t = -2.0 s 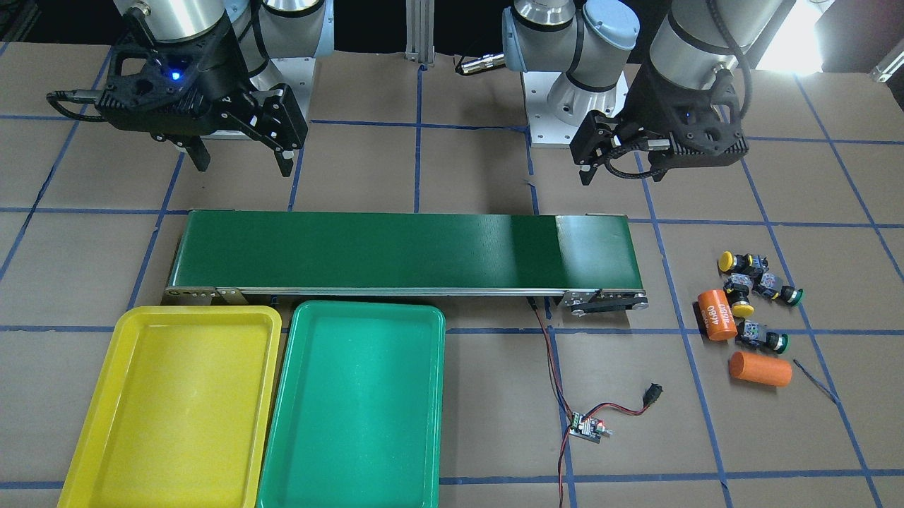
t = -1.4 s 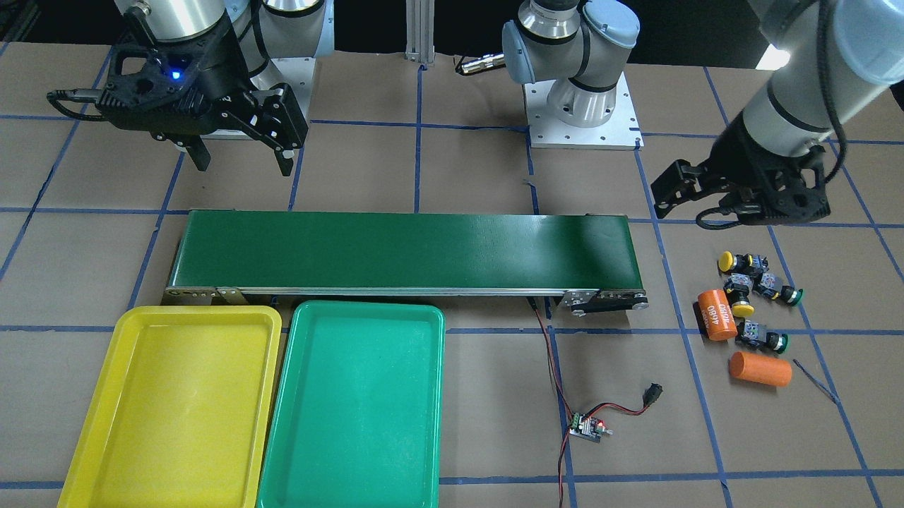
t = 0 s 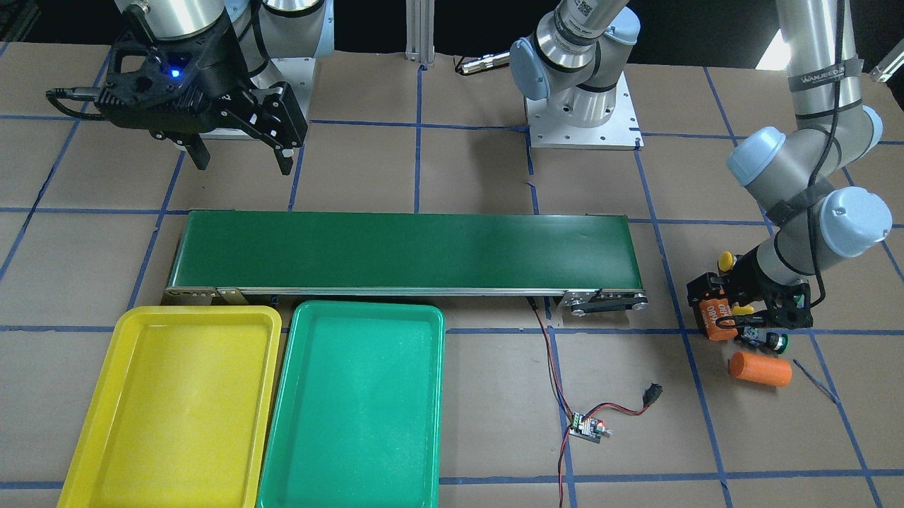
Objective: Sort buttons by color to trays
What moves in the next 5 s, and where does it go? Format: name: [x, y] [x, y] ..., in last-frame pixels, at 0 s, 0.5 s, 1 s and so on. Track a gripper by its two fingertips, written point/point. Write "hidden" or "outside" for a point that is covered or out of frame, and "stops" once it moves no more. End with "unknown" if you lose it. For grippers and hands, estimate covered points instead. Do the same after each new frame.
orange cylinder with white print: [716, 315] [719, 317] [721, 319] [664, 284] [607, 249] [581, 235] [577, 238] [568, 236] [560, 236] [551, 237] [543, 237]
robot's left gripper: [736, 302]/[690, 301] [722, 305]/[690, 305] [728, 307]/[703, 305] [725, 284]/[698, 274] [629, 246]/[609, 226] [598, 240]/[587, 217] [617, 257]/[598, 216] [714, 273]/[678, 232] [768, 294]/[727, 259] [763, 310]/[721, 283] [765, 311]/[722, 286]

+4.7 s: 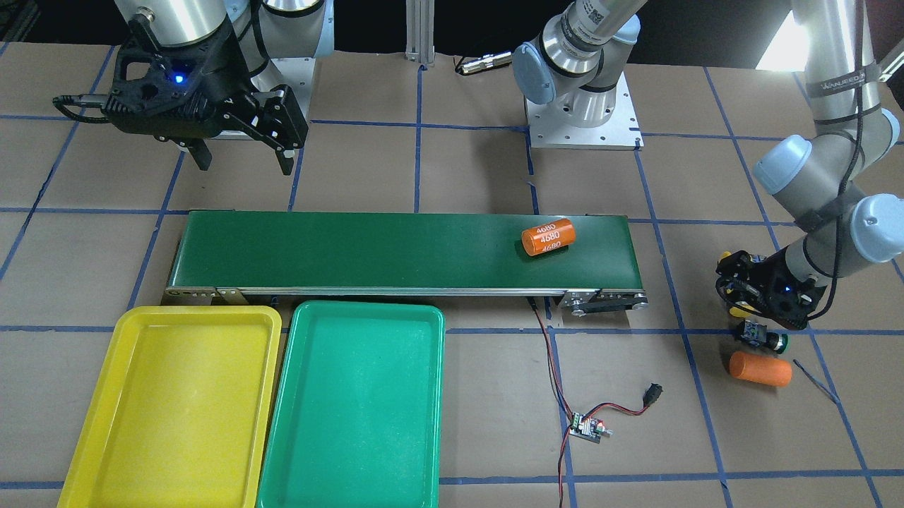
orange cylinder with white print: [548, 237] [539, 238] [531, 238] [524, 241] [517, 245] [508, 244] [500, 244] [491, 244] [482, 244] [473, 243] [464, 243]
yellow push button: [739, 295] [742, 294] [745, 294] [699, 275] [634, 249] [589, 245] [569, 250] [561, 250] [552, 250] [543, 250] [535, 250]
robot's left gripper: [761, 311]/[718, 285] [769, 310]/[727, 287] [752, 301]/[734, 291] [722, 279]/[703, 270] [642, 248]/[622, 243] [585, 237]/[565, 234] [596, 245]/[554, 241] [661, 259]/[609, 252] [760, 269]/[712, 256] [809, 287]/[763, 269] [815, 301]/[769, 280]

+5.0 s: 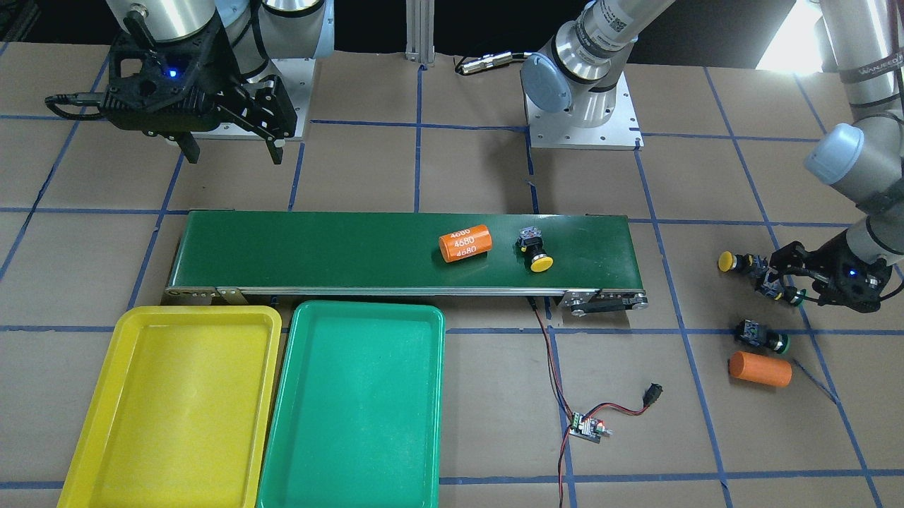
orange cylinder with white print: [465, 243] [456, 243] [447, 243] [438, 243] [428, 243] [418, 243] [408, 243] [398, 243] [388, 243] [378, 243] [368, 243]
yellow push button: [535, 250] [526, 250] [517, 250] [508, 250] [498, 250] [488, 250] [478, 250] [468, 250] [459, 249] [450, 249] [440, 248]
green push button: [778, 289] [778, 289] [778, 289] [778, 289] [780, 290] [781, 291] [772, 284] [761, 276] [679, 262] [590, 248] [551, 245]
robot's left gripper: [815, 301]/[769, 280] [807, 306]/[763, 284] [802, 307]/[759, 284] [808, 302]/[764, 281] [805, 301]/[762, 280] [799, 302]/[757, 281] [795, 299]/[757, 280] [779, 284]/[739, 265] [677, 269]/[633, 257] [589, 244]/[546, 240] [580, 243]/[532, 239]

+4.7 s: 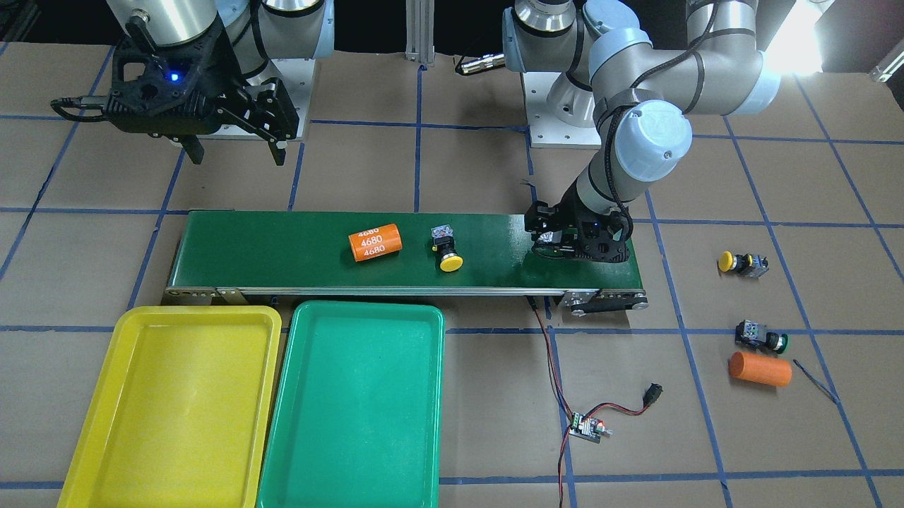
orange cylinder with white print: [374, 243] [365, 243] [356, 243] [346, 243] [336, 243] [326, 243] [315, 243] [305, 243] [295, 243] [285, 242] [275, 242]
yellow push button: [446, 248] [436, 248] [426, 248] [416, 248] [407, 248] [397, 248] [387, 248] [377, 248] [367, 248] [357, 248] [347, 248]
green push button: [558, 243] [547, 247] [537, 251] [528, 253] [518, 253] [508, 253] [498, 253] [488, 253] [479, 253] [470, 253] [461, 253]
yellow push button: [743, 262] [743, 262] [743, 262] [743, 262] [743, 262] [743, 262] [743, 262] [743, 262] [740, 255] [706, 251] [638, 250]
robot's left gripper: [578, 240]/[536, 236] [587, 245]/[538, 242] [678, 252]/[631, 251] [751, 252]/[706, 242] [773, 259]/[730, 246] [772, 265]/[731, 252] [765, 268]/[724, 255] [762, 270]/[722, 257] [763, 263]/[729, 254] [716, 249]/[679, 243] [618, 243]/[579, 241]

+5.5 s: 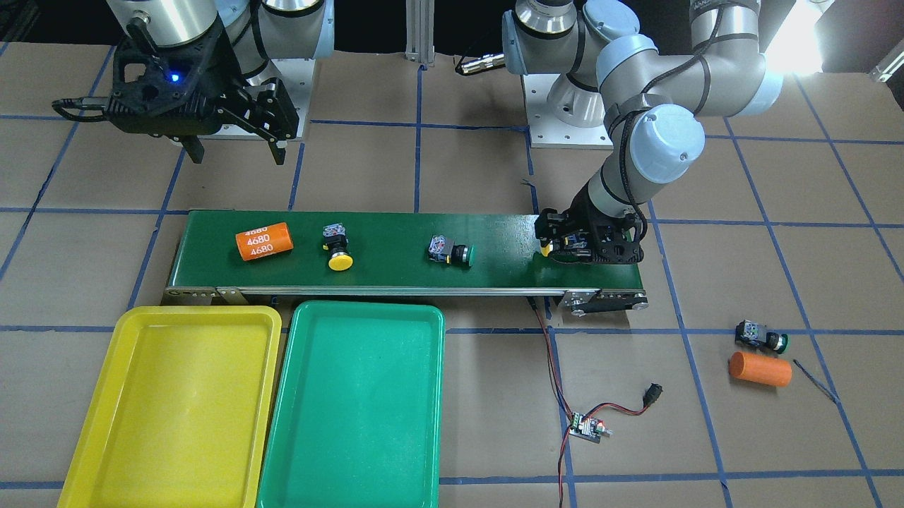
orange cylinder with white print: [264, 241] [254, 241] [243, 241] [232, 241] [222, 241] [211, 241] [199, 241] [187, 240] [163, 255] [142, 272] [132, 280]
yellow push button: [336, 247] [326, 247] [316, 247] [306, 247] [295, 247] [285, 247] [275, 247] [262, 258] [208, 301] [169, 338] [173, 347]
green push button: [451, 253] [441, 253] [431, 253] [421, 253] [411, 253] [401, 252] [390, 251] [380, 251] [369, 251] [358, 251] [347, 251]
yellow push button: [565, 248] [555, 252] [545, 256] [535, 257] [524, 257] [514, 257] [504, 257] [493, 257] [483, 257] [472, 257] [461, 257]
green push button: [761, 337] [761, 337] [761, 337] [761, 337] [761, 337] [761, 337] [762, 337] [768, 337] [743, 313] [694, 286] [638, 272]
robot's left gripper: [582, 242]/[544, 241] [598, 256]/[549, 254] [665, 276]/[615, 274] [783, 313]/[732, 300] [815, 342]/[763, 318] [804, 344]/[756, 320] [777, 340]/[734, 315] [781, 344]/[743, 324] [765, 319]/[725, 304] [691, 275]/[650, 267] [596, 246]/[555, 242]
robot's right gripper: [278, 159]/[204, 158] [279, 159]/[205, 158] [289, 167]/[221, 168] [306, 208]/[251, 208] [306, 222]/[254, 221] [302, 223]/[249, 221] [302, 235]/[251, 236] [283, 246]/[260, 247] [228, 288]/[202, 288] [174, 331]/[147, 329] [178, 320]/[118, 317]

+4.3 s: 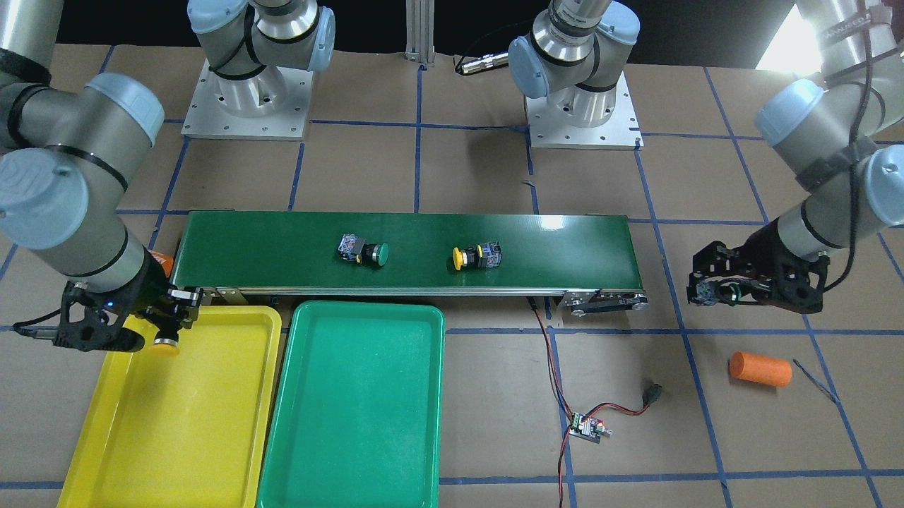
orange cylinder with white print: [147, 268] [137, 276] [127, 283] [117, 291] stops
yellow push button: [167, 333] [171, 343] [175, 352] [179, 362] stops
green push button: [363, 251] [352, 251] [341, 251] [330, 251] [320, 250] [309, 250] [298, 250] [288, 250] [300, 285] [315, 323] [330, 361]
yellow push button: [477, 257] [467, 257] [456, 257] [445, 257] [434, 257] [423, 257] [413, 256] [402, 255] [391, 255] [380, 255] [370, 255]
green push button: [720, 292] [665, 279] [610, 265] [555, 251] [537, 249] [525, 248] [515, 248] [505, 248] [494, 248] [484, 248] [473, 248]
robot's left gripper: [732, 295]/[692, 283] [637, 257]/[595, 252] [579, 242]/[538, 238] [573, 243]/[526, 237] [619, 269]/[568, 263] [742, 318]/[686, 306] [799, 365]/[743, 348] [798, 377]/[745, 356] [792, 378]/[740, 357] [789, 376]/[738, 360] [793, 380]/[741, 365]
robot's right gripper: [191, 319]/[164, 317] [175, 330]/[130, 327] [187, 292]/[124, 296] [228, 220]/[173, 237] [256, 213]/[219, 248] [261, 228]/[233, 267] [278, 228]/[257, 266] [281, 232]/[266, 263] [275, 250]/[265, 268] [295, 312]/[286, 333] [318, 326]/[306, 360]

